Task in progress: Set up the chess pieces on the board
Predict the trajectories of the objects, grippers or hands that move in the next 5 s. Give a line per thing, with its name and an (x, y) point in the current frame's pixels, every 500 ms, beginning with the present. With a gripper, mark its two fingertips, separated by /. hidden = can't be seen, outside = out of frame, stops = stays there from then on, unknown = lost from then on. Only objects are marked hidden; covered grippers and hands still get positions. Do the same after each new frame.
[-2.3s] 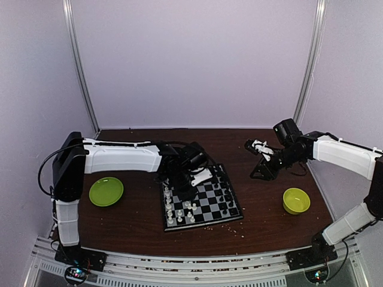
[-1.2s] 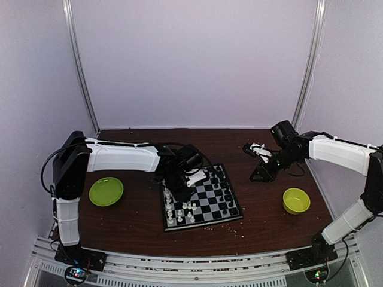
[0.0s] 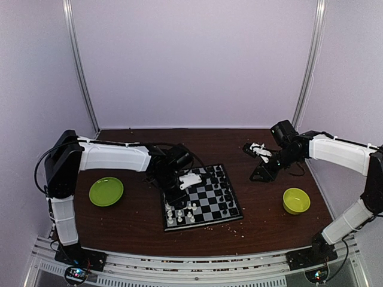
white chess knight: (185, 205) (186, 204) (183, 192) (168, 168) (165, 168) (166, 173) (166, 175) (166, 176) (166, 176) hidden (166, 178)
left gripper: (178, 208)/(187, 206) (182, 205)/(188, 204) (181, 192)/(186, 191) (166, 170)/(170, 168) (163, 170)/(167, 168) (164, 174)/(169, 172) (164, 176)/(168, 174) (163, 176)/(168, 175) (163, 178)/(168, 176) stops

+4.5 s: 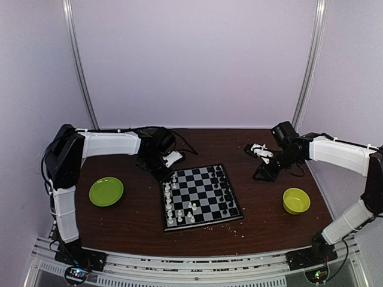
left gripper: (165, 182)/(170, 180) (164, 180)/(169, 178) (163, 180)/(170, 178) (159, 169)/(168, 166) (168, 178)/(178, 175) (180, 198)/(191, 196) (187, 206)/(197, 204) (190, 207)/(199, 205) (192, 206)/(199, 204) (193, 205)/(199, 204) (193, 201)/(198, 199)
right gripper: (253, 178)/(262, 180) (252, 180)/(261, 181) (252, 181)/(261, 182) (252, 180)/(261, 182) (255, 174)/(263, 176) (256, 171)/(265, 173) stops

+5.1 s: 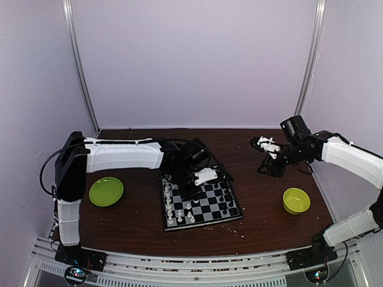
white chess rook: (196, 200) (165, 162) (162, 163) (162, 170) (163, 172) (164, 173) (165, 174) (165, 174) (165, 174) hidden hidden
left gripper: (193, 200)/(198, 199) (162, 162)/(167, 161) (160, 163)/(165, 161) (159, 169)/(164, 168) (161, 171)/(166, 170) (162, 173)/(166, 172) (162, 173)/(168, 172) (156, 160)/(164, 159) (180, 179)/(190, 177) (184, 201)/(193, 198) (185, 206)/(192, 204)

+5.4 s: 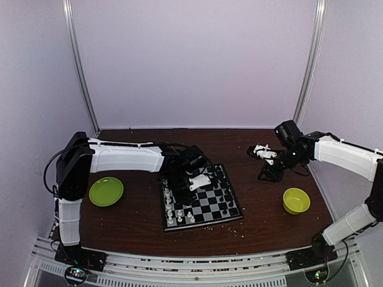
white chess pawn: (189, 206) (182, 197) (178, 191) (177, 192) (177, 192) hidden hidden hidden hidden hidden hidden
left gripper: (186, 206)/(191, 204) (180, 197)/(185, 196) (175, 192)/(180, 190) (175, 192)/(180, 191) (178, 188)/(185, 186) (186, 206)/(193, 204) (186, 213)/(193, 211) (187, 212)/(192, 211) (185, 206)/(190, 205) (176, 196)/(181, 194) (174, 200)/(178, 198)

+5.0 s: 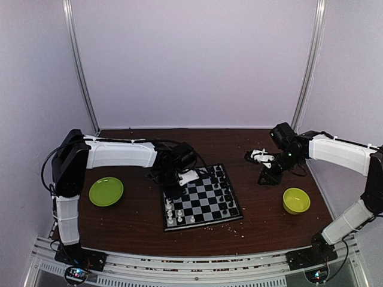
white chess pawn: (192, 219) (192, 219) (192, 219) (192, 219) (192, 219) (192, 218) (181, 197) (176, 198) (177, 203) stops
left gripper: (174, 200)/(178, 199) (173, 200)/(180, 199) (178, 198)/(185, 196) (186, 213)/(193, 211) (190, 220)/(195, 218) (189, 219)/(194, 217) (178, 197)/(183, 196) (174, 199)/(179, 198) (174, 204)/(179, 203) (175, 206)/(180, 205) (175, 207)/(182, 205)

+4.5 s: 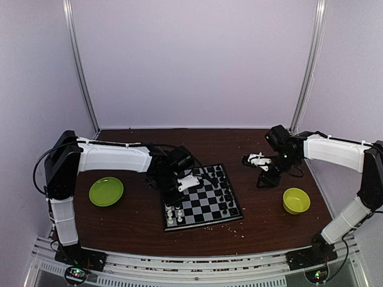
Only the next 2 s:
left gripper: (175, 206)/(180, 205) (175, 207)/(182, 205) (174, 187)/(181, 185) (142, 170)/(147, 160) (115, 154)/(119, 137)
right gripper: (257, 187)/(265, 187) (257, 188)/(265, 188) (257, 185)/(266, 186) (277, 162)/(277, 153) (295, 144)/(288, 126)

